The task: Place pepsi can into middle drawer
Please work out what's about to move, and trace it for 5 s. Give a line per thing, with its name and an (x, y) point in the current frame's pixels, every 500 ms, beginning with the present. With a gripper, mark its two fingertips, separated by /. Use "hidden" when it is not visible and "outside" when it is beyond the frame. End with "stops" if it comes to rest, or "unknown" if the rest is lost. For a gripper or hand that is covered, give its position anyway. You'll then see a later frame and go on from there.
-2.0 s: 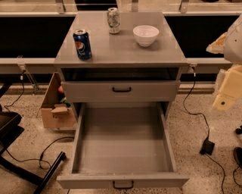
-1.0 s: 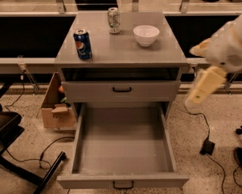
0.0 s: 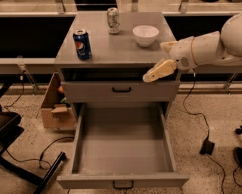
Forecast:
blue Pepsi can: (82, 45) (82, 45) (82, 45) (82, 45) (82, 45) (82, 45) (82, 45) (82, 44) (82, 43) (86, 48) (98, 64)
robot gripper: (144, 79)/(161, 45) (140, 78)/(156, 44) (128, 73)/(142, 39) (110, 65)/(126, 32) (92, 58)/(112, 28) (83, 50)/(108, 28) (76, 46)/(103, 29) (75, 45)/(97, 30) (73, 43)/(90, 32) (76, 47)/(90, 38) (87, 65)/(101, 52)

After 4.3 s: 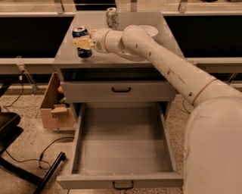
blue Pepsi can: (82, 42) (94, 58) (105, 75) (115, 89) (119, 100) (124, 111) (120, 124) (113, 135) (109, 140) (108, 142) (108, 142)
robot gripper: (72, 42)/(86, 33) (83, 59)/(97, 47) (94, 76)/(108, 62) (104, 92)/(117, 77) (110, 102)/(122, 89) (117, 113)/(126, 102) (114, 126)/(123, 115) (107, 139)/(116, 126) (103, 144)/(112, 131) (102, 146)/(111, 133) (102, 146)/(110, 131)

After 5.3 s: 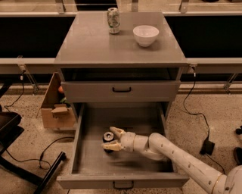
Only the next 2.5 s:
robot gripper: (101, 145)/(110, 128) (103, 149)/(112, 127) (105, 152)/(115, 126) (109, 154)/(118, 124) (118, 154)/(126, 122) (124, 154)/(130, 120)

